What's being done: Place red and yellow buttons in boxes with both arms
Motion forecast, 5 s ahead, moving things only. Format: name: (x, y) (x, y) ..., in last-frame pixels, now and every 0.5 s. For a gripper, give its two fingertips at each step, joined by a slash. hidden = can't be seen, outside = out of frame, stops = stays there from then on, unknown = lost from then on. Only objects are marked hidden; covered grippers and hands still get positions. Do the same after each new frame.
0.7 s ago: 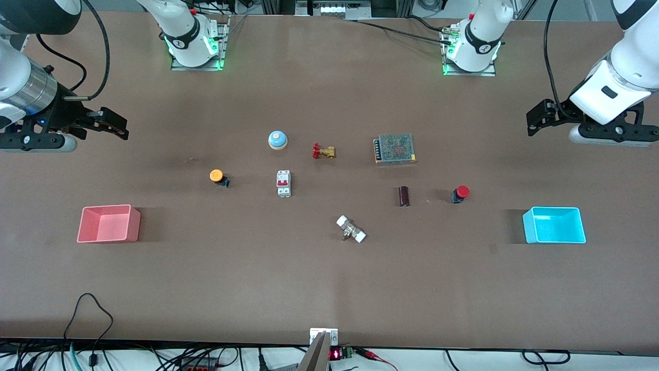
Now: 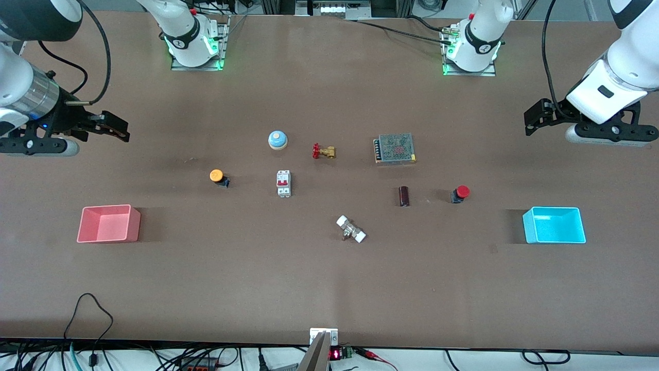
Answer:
yellow push button: (219, 178) (219, 178) (219, 178) (219, 178) (219, 178) (219, 178) (219, 178) (216, 179) (175, 188) (145, 199) (121, 210)
red push button: (460, 194) (460, 194) (460, 194) (460, 194) (460, 194) (462, 195) (469, 200) (479, 204) (535, 209) (554, 213) (552, 218)
robot's left gripper: (528, 132)/(569, 135) (523, 136)/(563, 139) (501, 165)/(537, 168) (467, 199)/(498, 202) (449, 200)/(477, 202) (446, 196)/(472, 197) (451, 197)/(464, 198) (474, 205)/(485, 205) (531, 207)/(543, 207) (548, 222)/(560, 221) (544, 227)/(555, 227)
robot's right gripper: (89, 139)/(127, 139) (124, 167)/(157, 166) (168, 177)/(198, 178) (197, 180)/(225, 182) (200, 177)/(226, 181) (205, 176)/(230, 180) (206, 176)/(230, 180) (215, 178)/(224, 180) (194, 186)/(205, 186) (113, 205)/(125, 203) (91, 222)/(103, 220)

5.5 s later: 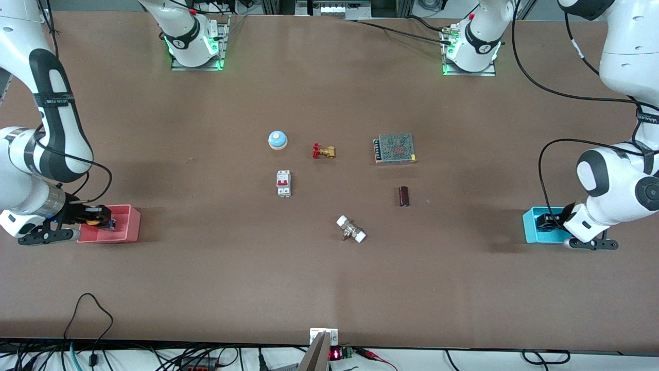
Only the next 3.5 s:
robot's left gripper: (539, 226)/(557, 227) (546, 218)/(576, 219) (537, 179)/(573, 181) (525, 153)/(565, 157) (522, 128)/(560, 135) (540, 143)/(581, 149) stops
robot's right gripper: (96, 223)/(107, 221) (98, 223)/(109, 222) (94, 222)/(113, 221) (83, 223)/(112, 220) (76, 189)/(112, 189) (75, 132)/(115, 131) (80, 127)/(121, 125) (79, 144)/(119, 141)

